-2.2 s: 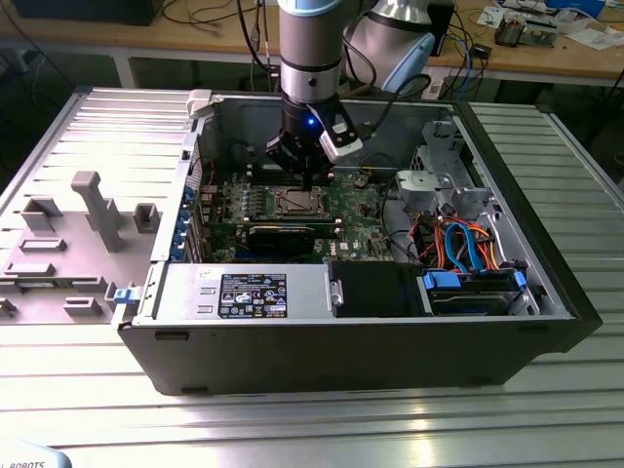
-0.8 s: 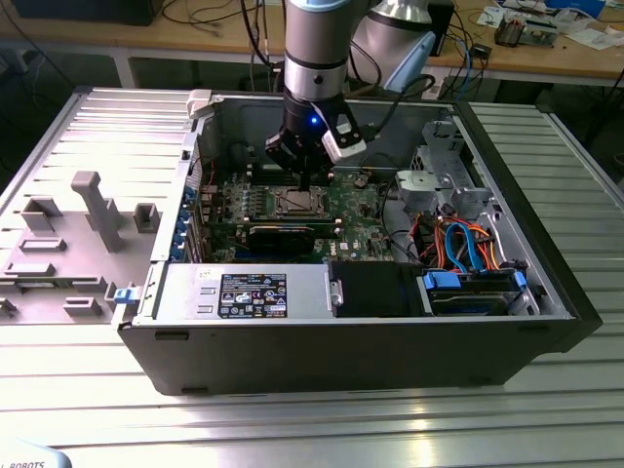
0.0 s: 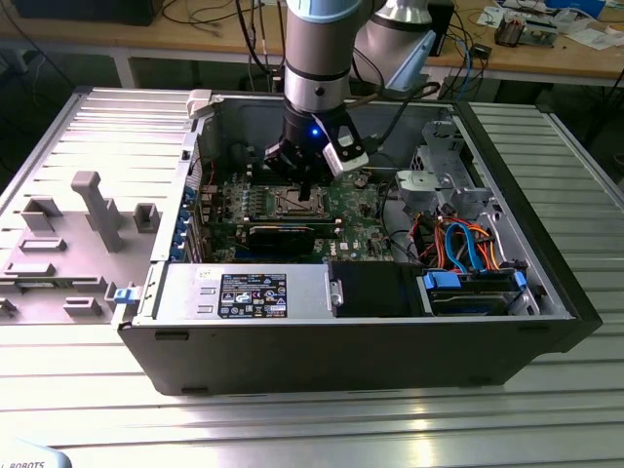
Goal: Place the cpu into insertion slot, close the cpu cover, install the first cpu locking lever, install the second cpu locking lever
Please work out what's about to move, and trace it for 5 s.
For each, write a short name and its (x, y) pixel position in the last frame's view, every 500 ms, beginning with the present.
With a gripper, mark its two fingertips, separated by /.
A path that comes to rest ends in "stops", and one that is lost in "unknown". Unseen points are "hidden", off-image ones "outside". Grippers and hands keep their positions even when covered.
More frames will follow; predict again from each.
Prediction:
gripper: (305, 197)/(304, 197) (305, 197)/(304, 197) (305, 197)/(304, 197) (305, 198)/(304, 198) (305, 200)/(304, 200) (305, 202)/(304, 202) (303, 203)/(303, 203) (295, 204)/(294, 204) (292, 206)/(292, 206) stops

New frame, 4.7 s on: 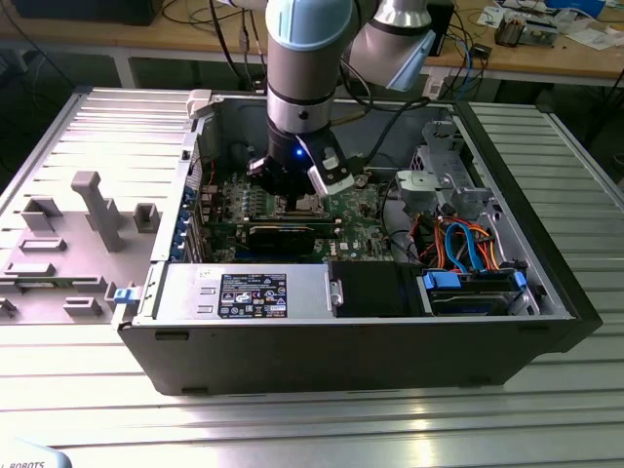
gripper: (291, 207)/(291, 207) (287, 209)/(287, 209) (282, 211)/(282, 211) (282, 212)/(281, 212) (281, 214)/(280, 214) (278, 214)/(278, 214) stops

